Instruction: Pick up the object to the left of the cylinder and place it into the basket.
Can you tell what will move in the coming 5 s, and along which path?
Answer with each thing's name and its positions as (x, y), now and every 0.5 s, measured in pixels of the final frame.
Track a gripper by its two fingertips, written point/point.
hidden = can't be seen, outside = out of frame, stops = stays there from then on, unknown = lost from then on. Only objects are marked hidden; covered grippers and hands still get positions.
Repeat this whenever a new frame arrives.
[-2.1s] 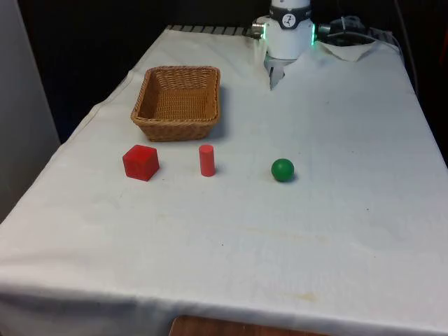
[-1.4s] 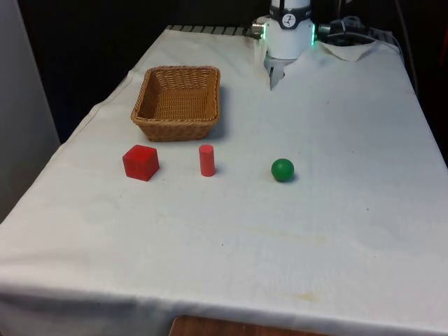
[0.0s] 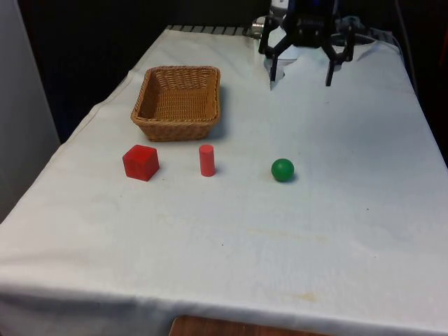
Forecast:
green ball: (283, 170) (283, 170) (283, 170) (283, 170) (283, 170) (283, 170) (283, 170) (284, 170) (284, 169) (280, 153) (268, 136)
black two-finger gripper: (272, 80)/(328, 85) (258, 101)/(311, 107) (249, 120)/(300, 126) (252, 135)/(302, 142) (262, 147)/(312, 152) (266, 161)/(315, 165) (265, 166)/(311, 170) (268, 169)/(305, 172) (271, 172)/(298, 174) (266, 156)/(293, 158) (254, 140)/(282, 142)

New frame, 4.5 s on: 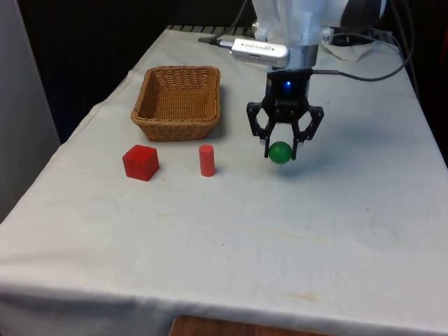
green ball: (280, 153) (268, 136) (257, 120) (243, 110) (228, 104) (219, 100) (211, 96) (197, 88) (181, 86) (174, 90) (177, 97)
black two-finger gripper: (266, 156)/(293, 158) (254, 140)/(282, 142) (243, 125)/(271, 127) (230, 114)/(256, 116) (215, 108)/(242, 110) (207, 104)/(232, 105) (199, 99)/(222, 101) (186, 92)/(209, 94) (170, 89)/(192, 91) (163, 93)/(185, 96) (161, 94)/(189, 97)

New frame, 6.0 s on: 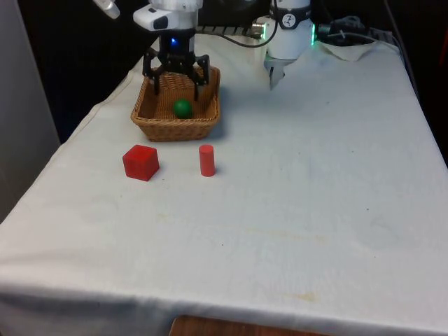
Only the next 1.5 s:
black two-finger gripper: (157, 94)/(196, 100) (150, 90)/(192, 95) (142, 85)/(187, 91) (135, 81)/(183, 86)

